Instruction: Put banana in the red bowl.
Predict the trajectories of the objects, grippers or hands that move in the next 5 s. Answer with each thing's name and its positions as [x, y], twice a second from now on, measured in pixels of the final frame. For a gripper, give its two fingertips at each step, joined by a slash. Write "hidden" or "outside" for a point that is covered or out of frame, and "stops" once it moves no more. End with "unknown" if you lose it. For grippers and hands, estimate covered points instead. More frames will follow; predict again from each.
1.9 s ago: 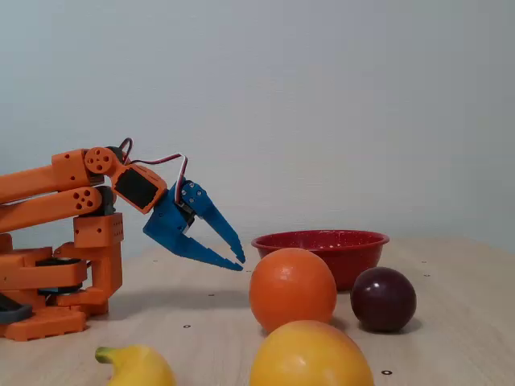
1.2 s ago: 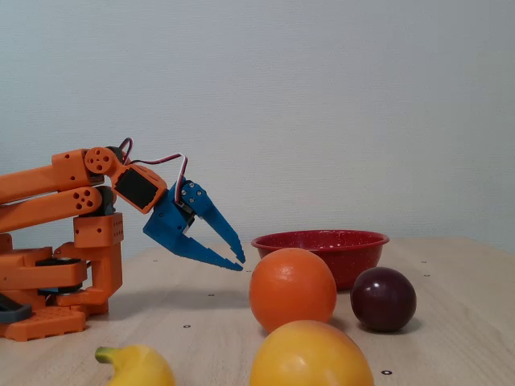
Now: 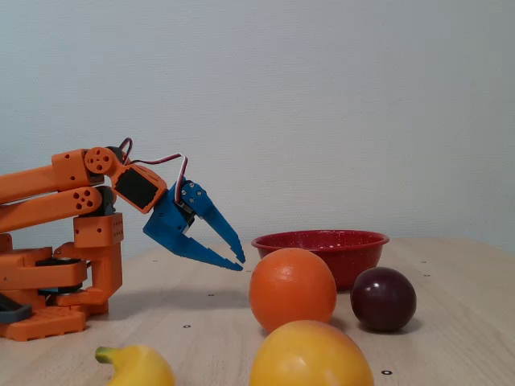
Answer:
gripper: [232, 300]/[232, 300] [232, 300]/[232, 300] [232, 300]/[232, 300] [232, 300]/[232, 300] [233, 302]/[233, 302] [230, 295]/[230, 295] [241, 248]/[241, 248] [244, 216]/[244, 216] [223, 203]/[223, 203] [180, 216]/[180, 216] [113, 276]/[123, 274]

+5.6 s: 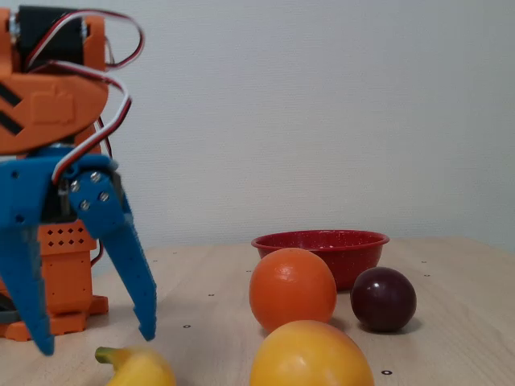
yellow banana: [140, 376] [140, 376] [140, 376] [140, 376] [126, 378] [97, 381] [80, 336] [120, 242] [229, 191] [279, 174] [296, 168]
gripper: [51, 357]/[138, 349] outside outside outside outside outside outside/[133, 384] [121, 265]/[182, 256] [249, 225]/[288, 216] [300, 193]/[322, 185] [291, 190]/[306, 183]

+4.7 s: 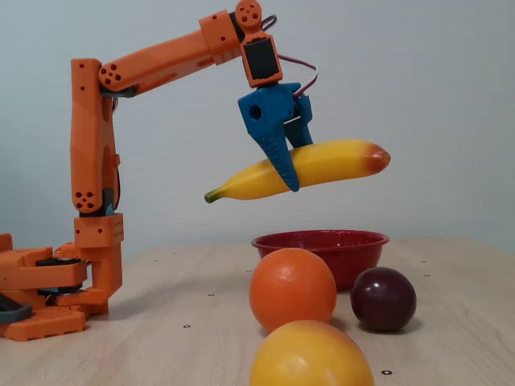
yellow banana: [299, 168] [296, 170] [303, 184] [300, 207] [309, 218] [318, 229] [305, 230] [287, 230] stops
gripper: [296, 192]/[314, 185] [301, 183]/[314, 175] [300, 203]/[311, 195] [291, 230]/[304, 224] [289, 243]/[301, 239] [286, 242]/[304, 237] [307, 210]/[322, 199] [316, 177]/[316, 177] [306, 153]/[306, 153] [281, 160]/[281, 160] [257, 190]/[257, 190]

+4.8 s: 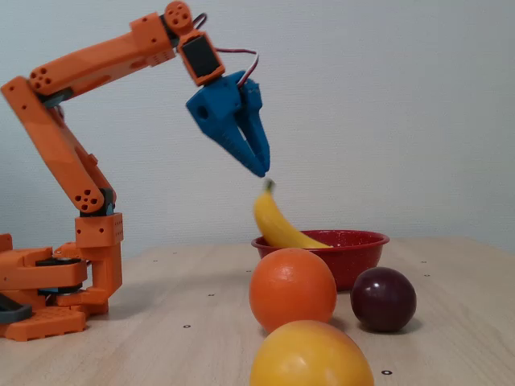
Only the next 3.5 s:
yellow banana: [285, 232] [282, 230] [296, 233] [280, 230] [284, 230] [291, 232] [287, 231] [281, 230]
gripper: [264, 177]/[264, 177] [242, 214]/[242, 214] [222, 259]/[222, 259] [219, 298]/[219, 298] [225, 305]/[225, 305] stops

